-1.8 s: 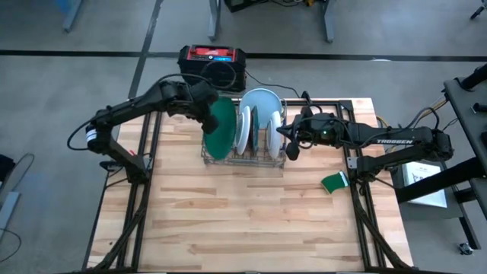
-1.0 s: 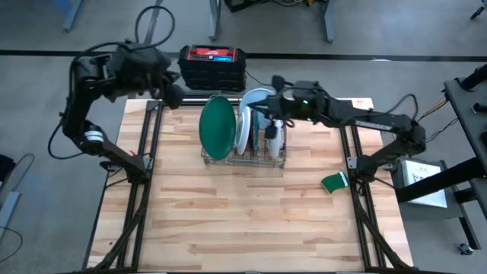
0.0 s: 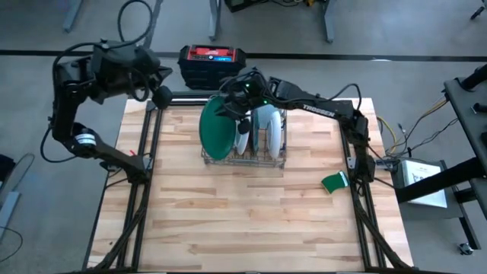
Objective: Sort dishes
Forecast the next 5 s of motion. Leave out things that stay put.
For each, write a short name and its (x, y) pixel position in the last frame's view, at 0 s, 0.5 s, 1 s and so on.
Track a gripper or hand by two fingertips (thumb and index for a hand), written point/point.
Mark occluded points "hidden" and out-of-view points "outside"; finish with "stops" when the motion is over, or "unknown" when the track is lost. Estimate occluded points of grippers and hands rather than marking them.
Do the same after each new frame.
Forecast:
human hand: outside (243, 268)/(238, 272) (241, 269)/(238, 272) (243, 272)/(240, 272) outside (240, 266)/(235, 272) (243, 266)/(239, 272) (248, 265)/(242, 271) (256, 264)/(248, 270) (263, 263)/(255, 269) outside
robot's right gripper: (216, 114)/(215, 112) (208, 111)/(204, 101) (206, 108)/(204, 103) (206, 104)/(206, 104) (206, 102)/(206, 102) (203, 100)/(203, 100) (209, 98)/(209, 98) (213, 103)/(213, 103) (215, 103)/(214, 98) (227, 90)/(225, 81) (247, 119)/(246, 116)

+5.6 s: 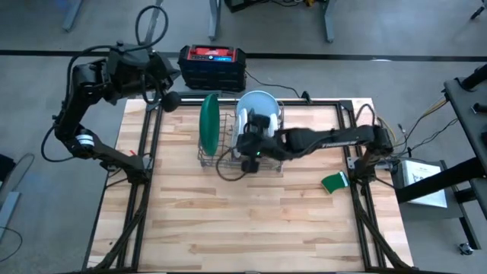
robot's left gripper: (181, 73)/(181, 73) (187, 71)/(187, 71) (195, 68)/(196, 68) (199, 65)/(199, 66) (195, 59)/(195, 59) (199, 60)/(199, 60) (202, 60)/(202, 60) (208, 122)/(208, 122) (219, 179)/(219, 179) (206, 179)/(206, 179) (200, 177)/(200, 177)
robot's right gripper: (240, 140)/(240, 140) (237, 156)/(237, 156) (248, 156)/(248, 156) (245, 154)/(245, 154) (243, 152)/(243, 152) (239, 148)/(239, 148) (240, 151)/(240, 151) (250, 156)/(250, 156) (246, 174)/(246, 174) (285, 169)/(285, 169) (301, 172)/(301, 172)

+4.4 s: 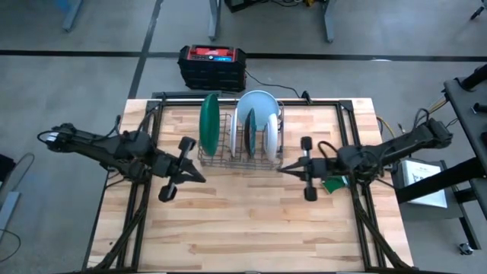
robot's left gripper: (206, 182)/(206, 182) (201, 178)/(201, 178) (200, 181)/(200, 181) (198, 181)/(198, 181) (180, 129)/(180, 129) (161, 107)/(161, 107) (159, 101)/(159, 101) (159, 101)/(159, 101) (161, 103)/(161, 103) stops
robot's right gripper: (279, 170)/(279, 170) (299, 169)/(299, 169) (307, 173)/(307, 173) (305, 174)/(305, 174) (305, 174)/(305, 174) (302, 170)/(302, 170) stops

